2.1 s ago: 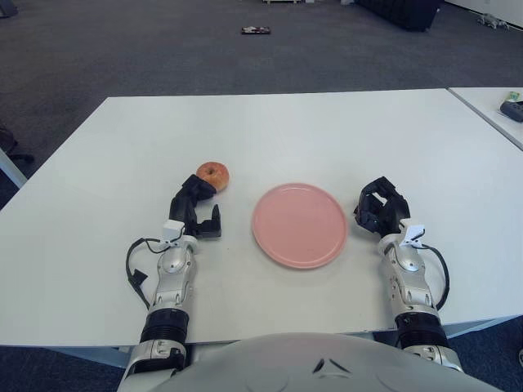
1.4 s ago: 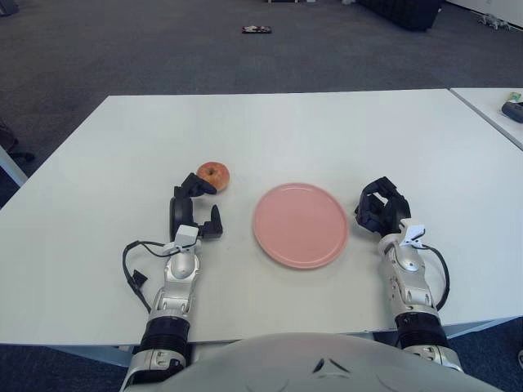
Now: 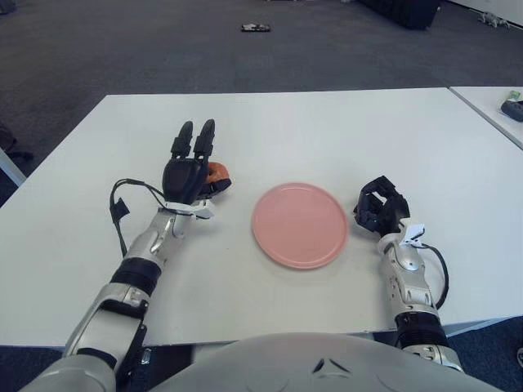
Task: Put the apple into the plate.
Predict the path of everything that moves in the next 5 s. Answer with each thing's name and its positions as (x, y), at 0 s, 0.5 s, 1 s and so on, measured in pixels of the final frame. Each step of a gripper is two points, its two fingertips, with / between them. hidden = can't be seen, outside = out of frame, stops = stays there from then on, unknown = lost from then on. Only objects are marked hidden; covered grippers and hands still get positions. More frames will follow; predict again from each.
left gripper: (230, 181)/(211, 120) (232, 183)/(216, 125) (233, 184)/(221, 129) (235, 185)/(226, 134) (233, 181)/(230, 146) (230, 177)/(233, 155) (228, 178)/(232, 156) (227, 178)/(232, 157) (226, 178)/(232, 158) (226, 175)/(231, 157) (230, 173)/(235, 157)

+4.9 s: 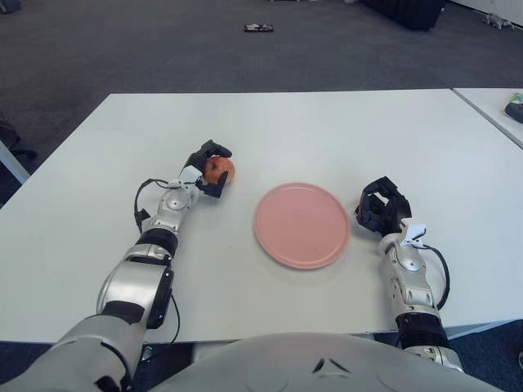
red apple: (219, 171) hidden hidden hidden (235, 171) (234, 172) (232, 174) (233, 173) (236, 169) (237, 166) (241, 166)
left gripper: (226, 171)/(231, 155) (245, 177)/(251, 164) (263, 183)/(270, 174) (282, 189)/(289, 183) (281, 197)/(288, 193) (270, 198)/(278, 180) (254, 194)/(265, 149) (245, 192)/(253, 137) (240, 192)/(244, 136) (239, 189)/(241, 135) (242, 186)/(250, 136)

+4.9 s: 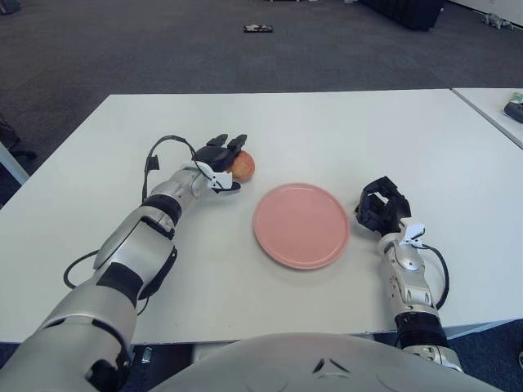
red apple: (239, 166) (247, 167) (257, 168) (260, 170) (261, 170) (260, 170) (257, 169) (254, 169) (251, 169) (245, 168) (243, 168)
left gripper: (240, 186)/(246, 136) (250, 187)/(265, 139) (263, 192)/(284, 148) (266, 193)/(288, 153) (266, 194)/(287, 160) (263, 190)/(281, 165) (257, 186)/(276, 167) (257, 184)/(274, 167) (254, 184)/(271, 166) (249, 183)/(265, 164) (248, 182)/(263, 163)

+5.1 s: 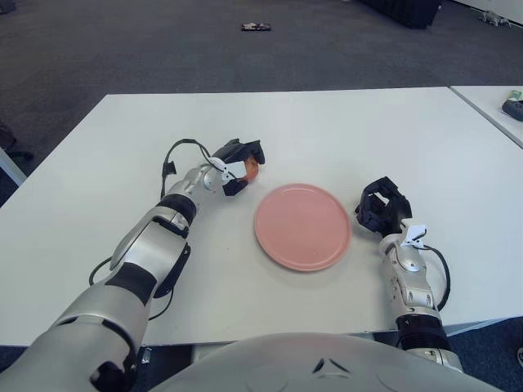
red apple: (243, 168) (243, 158) (254, 155) (271, 168) (291, 196) (301, 219) (301, 223) (301, 223) (299, 220) (303, 224) (304, 224)
left gripper: (248, 182)/(262, 163) (247, 173)/(262, 156) (258, 171)/(273, 157) (271, 186)/(288, 176) (284, 212)/(303, 209) (287, 228)/(305, 233) (294, 238)/(311, 248) (295, 238)/(311, 248) (288, 220)/(305, 226) (275, 194)/(286, 187) (251, 185)/(260, 177)

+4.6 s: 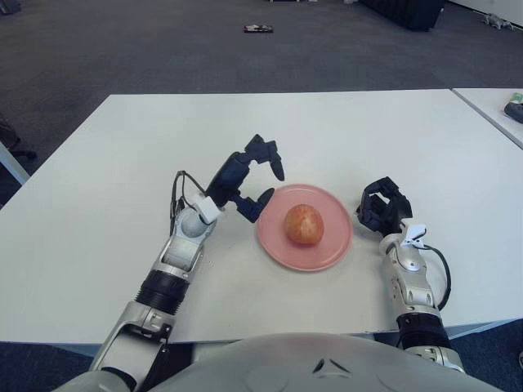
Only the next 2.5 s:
left gripper: (273, 189)/(282, 180) (246, 184)/(254, 177) (218, 179)/(227, 174) (206, 178)/(212, 173) (215, 183)/(217, 176) (219, 188)/(221, 181)

